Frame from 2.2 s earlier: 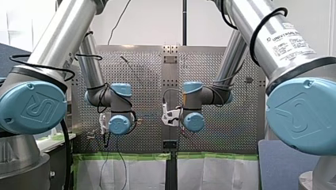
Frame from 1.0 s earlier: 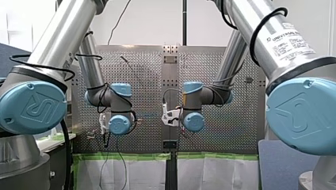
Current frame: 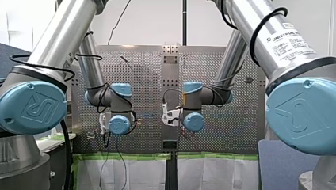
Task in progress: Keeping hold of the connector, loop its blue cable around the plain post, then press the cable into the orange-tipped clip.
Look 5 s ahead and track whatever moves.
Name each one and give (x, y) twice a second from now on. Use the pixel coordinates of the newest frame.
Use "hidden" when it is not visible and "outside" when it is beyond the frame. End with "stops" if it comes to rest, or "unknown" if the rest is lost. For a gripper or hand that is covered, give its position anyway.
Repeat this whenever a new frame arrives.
blue cable with connector: (119, 146) (118, 146) (117, 147) (114, 149) (112, 149) (114, 145) (116, 140) (117, 131) (120, 113) (112, 102) (104, 91)
robot's left gripper: (132, 116) (132, 116) (131, 119) (130, 122) (129, 126) (132, 123) (130, 108) (128, 90) (126, 69) (119, 45) (111, 28)
robot's right gripper: (180, 112) (180, 112) (180, 112) (179, 113) (170, 131) (174, 144) (170, 122) (170, 96) (167, 70) (166, 41) (167, 38)

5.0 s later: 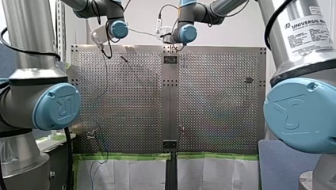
blue cable with connector: (104, 91) (103, 95) (100, 98) (106, 103) (116, 110) (115, 109) (114, 106) (113, 103) (118, 103) (120, 101) (122, 101)
robot's left gripper: (111, 28) (109, 36) (103, 52) (110, 65) (117, 72) (116, 74) (118, 74) (118, 77) stops
robot's right gripper: (167, 38) (166, 45) (164, 46) (163, 56) (163, 70) (163, 83) (163, 90) (163, 111) (167, 131) (178, 152) (188, 166)

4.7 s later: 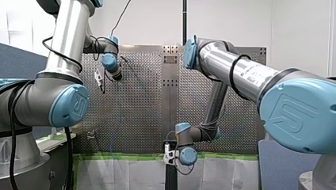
blue cable with connector: (121, 100) (123, 101) (124, 102) (125, 102) (127, 101) stops
robot's left gripper: (119, 77) (119, 78) (119, 78) (118, 78) (118, 78) (118, 78) (117, 78) (117, 78) (114, 84) (109, 84) (109, 82)
robot's right gripper: (182, 158) (191, 169) (193, 166) (194, 154) (199, 148) (205, 137) (204, 131) (206, 144) stops

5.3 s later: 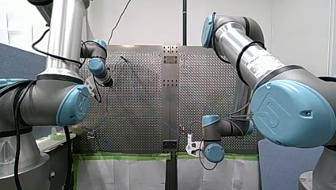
robot's left gripper: (110, 84) (110, 81) (110, 77) (109, 61) (112, 34) (119, 30) (130, 39) (122, 52) (121, 52) (120, 52) (115, 51)

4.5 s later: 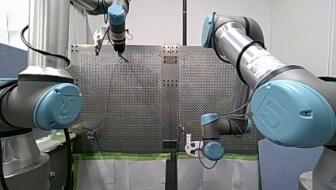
robot's left gripper: (120, 52) (115, 51) (119, 48) (128, 47) (140, 57) (140, 70) (134, 74) (133, 78) (133, 85) (133, 94) (137, 104)

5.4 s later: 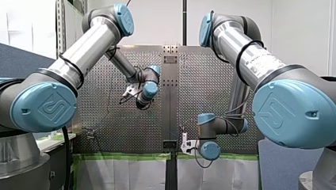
robot's left gripper: (142, 106) (152, 121) (165, 140) (174, 143) (182, 141) (182, 136) (175, 137) (173, 134) (173, 132) (169, 130) (167, 127)
robot's right gripper: (199, 145) (197, 145) (196, 145) (196, 142) (195, 139) (196, 139) (198, 138) (203, 134) (206, 131) (207, 131) (209, 131)

